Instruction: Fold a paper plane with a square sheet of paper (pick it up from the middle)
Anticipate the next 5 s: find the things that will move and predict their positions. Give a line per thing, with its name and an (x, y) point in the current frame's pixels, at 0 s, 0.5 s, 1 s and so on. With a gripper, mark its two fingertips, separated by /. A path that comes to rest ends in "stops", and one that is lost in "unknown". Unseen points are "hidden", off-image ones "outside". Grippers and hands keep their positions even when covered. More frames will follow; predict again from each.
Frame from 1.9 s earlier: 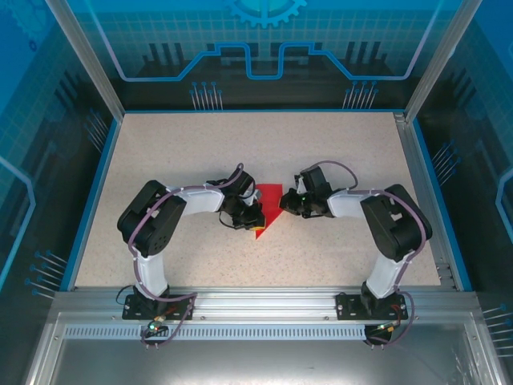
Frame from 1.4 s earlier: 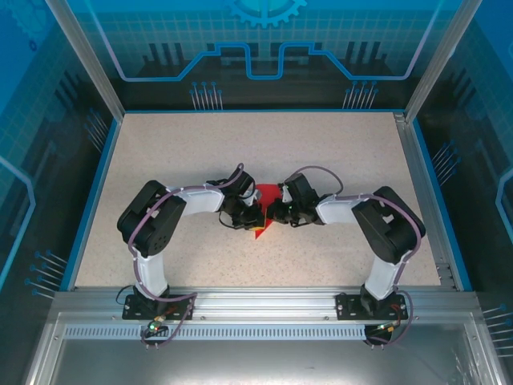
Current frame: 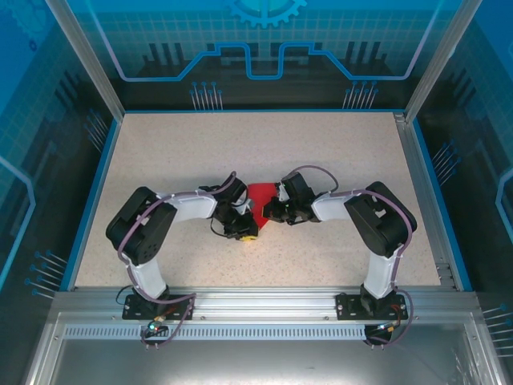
robot's left gripper: (253, 239)/(256, 238) (250, 226)/(254, 225) (255, 219)/(258, 218) (254, 218)/(257, 218) (253, 220)/(256, 219) (250, 220)/(256, 219) (248, 220)/(256, 218) (244, 221)/(254, 219) (243, 222)/(254, 221) (240, 222)/(252, 220) (241, 226)/(257, 225)
robot's right gripper: (264, 215)/(264, 215) (265, 214)/(266, 215) (281, 207)/(286, 209) (269, 206)/(275, 209) (265, 202)/(272, 205) (268, 200)/(270, 201) (270, 203)/(270, 203) (270, 207)/(272, 209) (265, 203)/(270, 205) (268, 204)/(274, 207) (265, 200)/(272, 203)

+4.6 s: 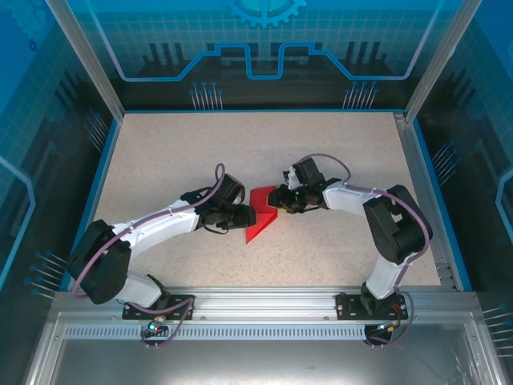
robot's left gripper: (240, 222)/(252, 221) (243, 227)/(259, 227) (250, 230)/(267, 233) (247, 230)/(262, 232) (246, 229)/(259, 231) (247, 228)/(257, 230) (245, 227)/(257, 230) (248, 228)/(255, 229) (254, 228)/(256, 228) (257, 227)/(258, 227) (253, 229)/(254, 229)
robot's right gripper: (268, 204)/(275, 207) (265, 201)/(271, 203) (263, 200)/(268, 202) (264, 200)/(268, 202) (264, 200)/(268, 202) (264, 201)/(268, 202) (265, 201)/(268, 202) (265, 201)/(268, 202) (267, 200)/(271, 202) (283, 192)/(293, 197) (279, 199)/(290, 204)

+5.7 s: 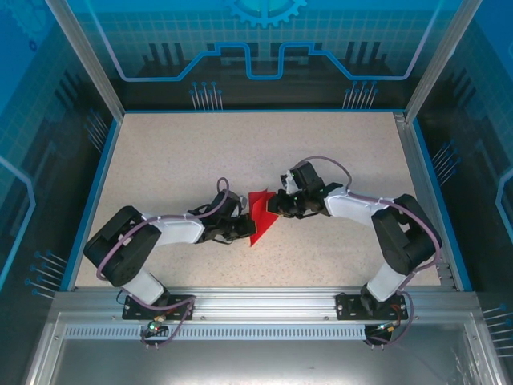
robot's right gripper: (267, 209)/(271, 211) (258, 210)/(261, 211) (254, 209)/(257, 211) (254, 210)/(257, 211) (251, 208)/(254, 209) (253, 208)/(257, 209) (248, 207)/(252, 209) (250, 209)/(254, 210) (252, 210)/(256, 212) (252, 211)/(257, 213) (256, 203)/(260, 205)

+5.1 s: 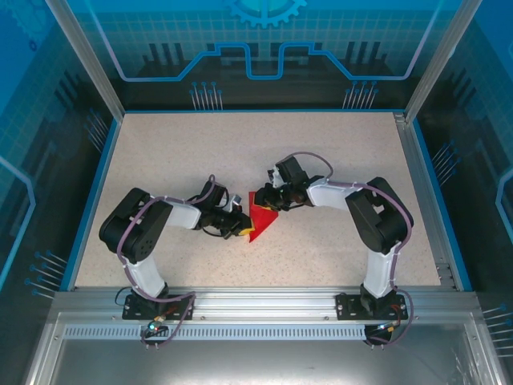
robot's left gripper: (253, 230)/(254, 230) (253, 229)/(254, 229) (251, 230)/(254, 228) (250, 230)/(253, 227) (251, 231)/(254, 229) (251, 231)/(252, 230) (251, 234)/(252, 233) (251, 237)/(253, 235) (251, 236)/(253, 235) (249, 242)/(251, 241) (248, 241)/(250, 239)

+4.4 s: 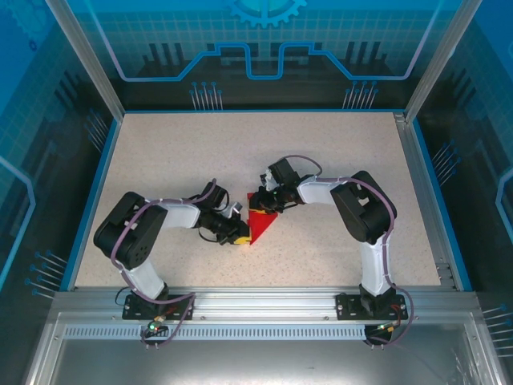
robot's left gripper: (250, 240)/(251, 239) (248, 243)/(250, 241) (249, 232)/(251, 231) (255, 228)/(258, 226) (255, 236)/(257, 234) (252, 241)/(255, 239) (247, 250)/(249, 249) (250, 229)/(253, 227) stops

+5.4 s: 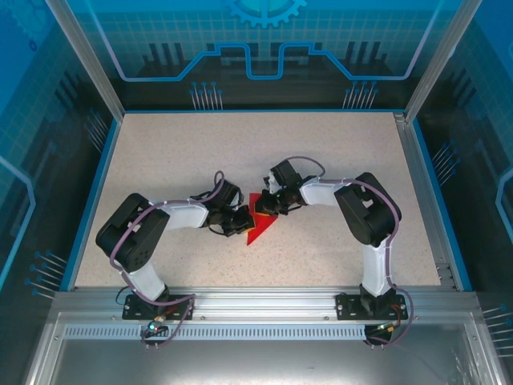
robot's left gripper: (252, 229)/(253, 228) (252, 228)/(252, 228) (251, 229)/(251, 229) (251, 230)/(251, 229) (247, 233)/(248, 232) (258, 214)/(262, 212) (258, 226)/(261, 223) (255, 231)/(258, 229) (249, 240)/(252, 238) (246, 248)/(250, 246) (248, 244)/(252, 242)
robot's right gripper: (256, 211)/(258, 212) (265, 198)/(267, 199) (277, 185)/(279, 187) (259, 200)/(261, 201) (259, 208)/(261, 209) stops

